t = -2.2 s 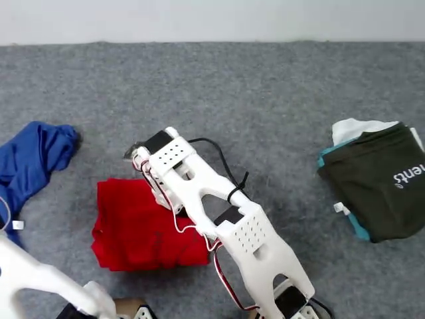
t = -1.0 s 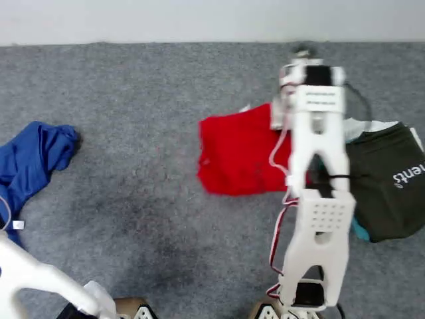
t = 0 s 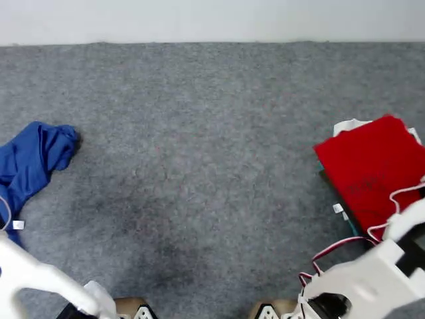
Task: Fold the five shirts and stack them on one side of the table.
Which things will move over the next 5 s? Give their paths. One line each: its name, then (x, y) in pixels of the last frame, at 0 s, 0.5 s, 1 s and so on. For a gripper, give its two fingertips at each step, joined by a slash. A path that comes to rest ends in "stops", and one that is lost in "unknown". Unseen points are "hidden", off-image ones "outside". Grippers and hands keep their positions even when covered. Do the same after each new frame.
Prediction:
blue shirt: (27, 174) (27, 174) (27, 174) (27, 174) (27, 174) (27, 174) (28, 173) (63, 163) (141, 157) (172, 158) (185, 172)
left gripper: outside outside outside (8, 193)/(27, 197) outside (1, 217)/(12, 218) (6, 212)/(15, 213) (73, 152)/(81, 155) (134, 112)/(142, 114) (159, 113)/(167, 116) (179, 125)/(187, 129)
right gripper: (422, 196)/(424, 203) (414, 178)/(419, 185) (406, 161)/(414, 166) (390, 150)/(403, 156) (374, 150)/(392, 158) (372, 152)/(390, 160) (368, 159)/(386, 166) (363, 167)/(382, 173) (363, 167)/(382, 173) (362, 169)/(381, 175) (361, 172)/(379, 177)

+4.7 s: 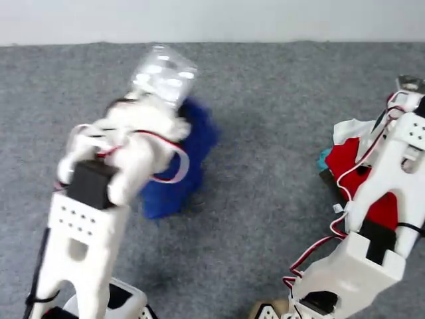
blue shirt: (173, 158) (193, 182) (197, 194) (176, 196) (167, 197) (167, 197) (174, 173) (165, 162) (126, 167) (186, 167) (203, 174)
left gripper: (175, 112)/(183, 115) (182, 134)/(189, 138) (155, 147)/(162, 151) (91, 161)/(103, 163) (68, 172)/(84, 173) (68, 174)/(85, 175) (68, 175)/(85, 175) (66, 175)/(83, 175) (66, 179)/(82, 179) stops
right gripper: (361, 171)/(380, 176) (360, 172)/(379, 177) (359, 172)/(377, 177) (292, 179)/(312, 176) (237, 194)/(255, 184) (226, 194)/(236, 187) (235, 148)/(242, 144) (205, 123)/(212, 119) (144, 129)/(151, 123) (252, 134)/(259, 132) (292, 148)/(308, 148)

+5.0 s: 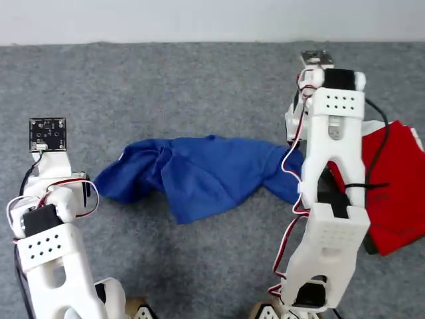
left gripper: (64, 179)/(82, 178) (70, 187)/(87, 187) (70, 187)/(87, 187) (70, 187)/(87, 187) (81, 180)/(97, 179) (107, 161)/(123, 159) (103, 168)/(120, 169) (120, 209)/(142, 220) (141, 230)/(163, 244) (147, 228)/(160, 237) (152, 208)/(158, 212)
right gripper: (292, 148)/(308, 148) (190, 192)/(206, 182) (165, 230)/(179, 217) (177, 221)/(183, 215) (203, 183)/(209, 179) (236, 154)/(243, 151) (263, 142)/(270, 138) (272, 141)/(280, 138) stops

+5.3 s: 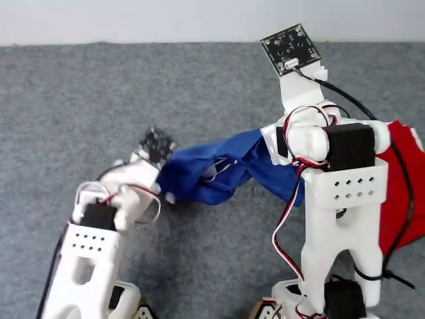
blue shirt: (220, 169) (214, 157) (208, 144) (213, 177) (224, 211) (228, 204) (221, 177) (202, 163) (197, 155) (201, 156) (204, 167)
left gripper: (153, 179)/(159, 183) (94, 128)/(102, 131) (35, 77)/(45, 80) (3, 102)/(9, 106) (1, 143)/(9, 144) (13, 150)/(24, 151) (33, 140)/(42, 142) (60, 113)/(68, 115) (86, 96)/(93, 98) (99, 116)/(105, 118) (104, 154)/(109, 157)
right gripper: (272, 141)/(280, 138) (313, 137)/(323, 134) (355, 133)/(366, 131) (400, 177)/(406, 176) (424, 213)/(424, 213) (421, 175)/(424, 174) (401, 100)/(410, 98) (332, 54)/(341, 52) (286, 40)/(293, 37) (269, 50)/(276, 47) (268, 71)/(275, 68)

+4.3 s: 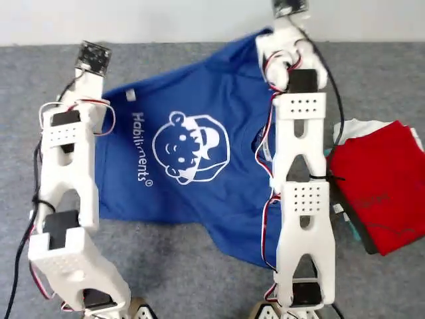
blue shirt: (199, 152) (203, 163) (206, 174) (207, 182) (204, 187) (202, 192) stops
left gripper: (97, 101)/(104, 103) (102, 139)/(108, 141) (106, 176)/(112, 179) (105, 193)/(110, 197) (100, 197)/(105, 200) (94, 200)/(100, 203) (94, 202)/(100, 204) (94, 203)/(101, 205) (95, 203)/(102, 206) (97, 207)/(104, 210) (101, 213)/(108, 216)
right gripper: (270, 41)/(277, 39) (269, 63)/(276, 60) (267, 84)/(275, 81) (268, 126)/(276, 123) (270, 183)/(278, 179) (272, 240)/(280, 235) (270, 249)/(281, 243) (267, 245)/(282, 238) (271, 207)/(290, 199) (265, 171)/(282, 166) (266, 165)/(278, 161)

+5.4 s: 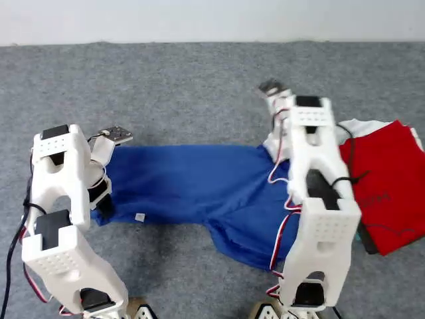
blue shirt: (209, 193) (218, 190) stops
left gripper: (101, 213)/(108, 216) (100, 213)/(107, 217) (100, 213)/(107, 217) (107, 203)/(114, 207) (114, 193)/(121, 197) (121, 183)/(128, 187) (129, 197)/(136, 201) (151, 231)/(157, 236) (161, 247)/(167, 253) stops
right gripper: (275, 161)/(282, 159) (292, 157)/(299, 156) (291, 142)/(307, 141) (281, 150)/(298, 148) (271, 159)/(288, 155) (262, 167)/(279, 161) (288, 187)/(304, 184) (326, 217)/(343, 219) (332, 251)/(347, 254) (330, 254)/(345, 258) (329, 256)/(345, 259)

